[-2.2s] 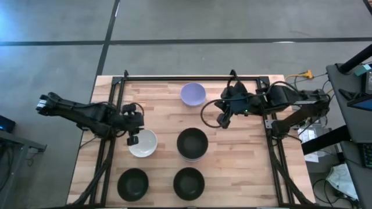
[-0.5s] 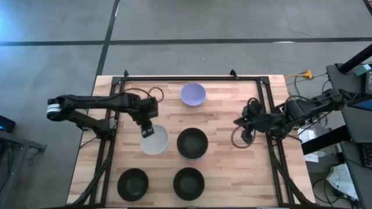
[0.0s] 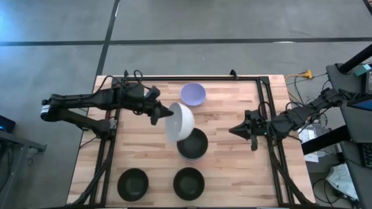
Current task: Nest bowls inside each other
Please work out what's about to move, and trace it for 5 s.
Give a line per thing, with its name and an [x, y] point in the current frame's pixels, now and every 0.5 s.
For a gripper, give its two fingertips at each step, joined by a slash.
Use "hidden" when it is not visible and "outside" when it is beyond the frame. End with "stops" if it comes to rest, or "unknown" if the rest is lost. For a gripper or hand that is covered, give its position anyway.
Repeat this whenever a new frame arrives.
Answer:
white bowl: [180, 122] [189, 129] [199, 135] [199, 135] [198, 136] [197, 138] [196, 139] [195, 139] [194, 142] stops
robot's left gripper: [174, 113]/[174, 113] [190, 119]/[190, 119] [189, 127]/[189, 127] [189, 126]/[189, 126] [188, 127]/[188, 127] [187, 129]/[187, 129] [186, 131]/[186, 131] [185, 129]/[185, 129] [185, 133]/[185, 133] stops
robot's right gripper: [229, 130]/[229, 130] [231, 130]/[231, 130] [236, 131]/[236, 131] [239, 129]/[239, 129] stops

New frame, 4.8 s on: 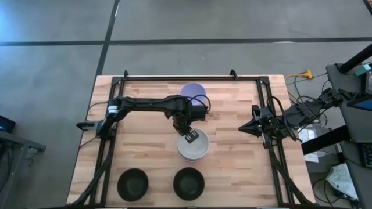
robot's left gripper: [183, 133]/[184, 134] [182, 130]/[187, 135] [182, 125]/[186, 130] [184, 128]/[185, 128] [185, 127]/[185, 127] [172, 135]/[172, 135] [144, 155]/[144, 157] [126, 154]/[126, 163] [131, 160]/[130, 168] [135, 166]/[134, 173] [134, 170]/[134, 170]
robot's right gripper: [239, 129]/[239, 129] [239, 129]/[239, 129] [239, 129]/[239, 129] [239, 129]/[239, 129] [239, 129]/[239, 129] [239, 130]/[239, 130] [233, 134]/[233, 134] [227, 131]/[227, 131] [224, 131]/[224, 131] stops

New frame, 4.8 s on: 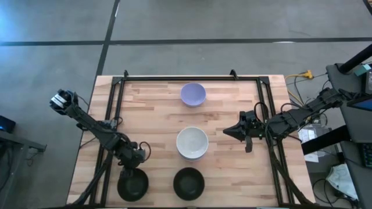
black bowl: [133, 185] [130, 184] [127, 183] [123, 182] [121, 181] [137, 173] [156, 160] [175, 147] [182, 140] [186, 137] [192, 138]
robot's left gripper: [134, 168]/[134, 172] [133, 170]/[133, 171] [130, 169]/[130, 169] [128, 167]/[128, 167] [124, 165]/[124, 165] [135, 159]/[135, 159] [158, 144]/[158, 144] [172, 130]/[172, 130] [176, 126]/[176, 126] [178, 124]/[178, 124] [186, 124]/[186, 124]

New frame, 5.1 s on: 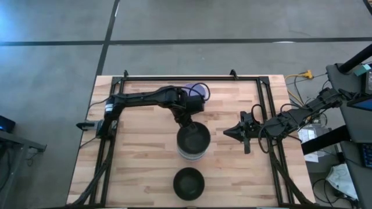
robot's left gripper: [187, 124]/[187, 124] [188, 126]/[188, 126] [188, 129]/[188, 129] [187, 127]/[188, 130] [177, 124]/[179, 131] [161, 142]/[163, 149] [154, 155]/[154, 162] [143, 157]/[142, 164] stops
robot's right gripper: [223, 132]/[223, 132] [223, 133]/[223, 133] [224, 134]/[224, 134] [224, 134]/[224, 134] [224, 138]/[224, 138] [221, 160]/[221, 160] [213, 182]/[214, 179] [204, 182]/[210, 180] [204, 185]/[211, 184] [200, 187]/[206, 186] [202, 183]/[202, 183]

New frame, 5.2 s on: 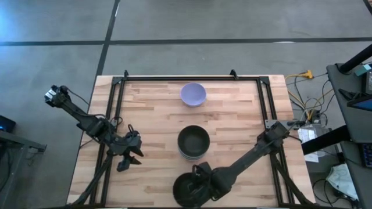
black bowl: [189, 190] [199, 179] [199, 150] [198, 136] [196, 134] [195, 136] [193, 139] stops
robot's left gripper: [143, 157]/[141, 164] [145, 158]/[143, 165] [149, 160]/[148, 167] [151, 159]/[150, 165] [152, 156]/[152, 162] stops
robot's right gripper: [202, 183]/[202, 183] [211, 170]/[212, 170] [209, 135]/[209, 135] [204, 124]/[204, 124] [204, 121]/[204, 121] [202, 124]/[202, 124] [200, 129]/[201, 129] [199, 128]/[199, 128] [197, 130]/[200, 127] [197, 127]/[199, 125] [197, 125]/[200, 121]

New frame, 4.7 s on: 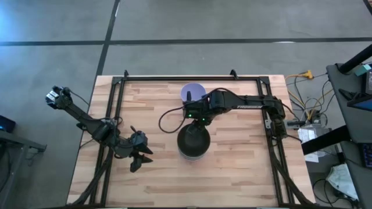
robot's left gripper: [153, 155]/[153, 161] [153, 155]/[153, 161] [153, 155]/[153, 161] [153, 155]/[153, 161] [153, 154]/[153, 161] [161, 140]/[162, 147] [165, 129]/[167, 136] [162, 111]/[164, 119] [157, 109]/[160, 116] stops
robot's right gripper: [197, 126]/[199, 123] [198, 121]/[200, 118] [198, 123]/[198, 123] [199, 126]/[199, 126] [202, 117]/[202, 117] [211, 117]/[211, 117] [202, 99]/[202, 99] [195, 78]/[195, 77] [205, 94]/[204, 91] [201, 98]/[199, 92] [201, 106]/[199, 101]

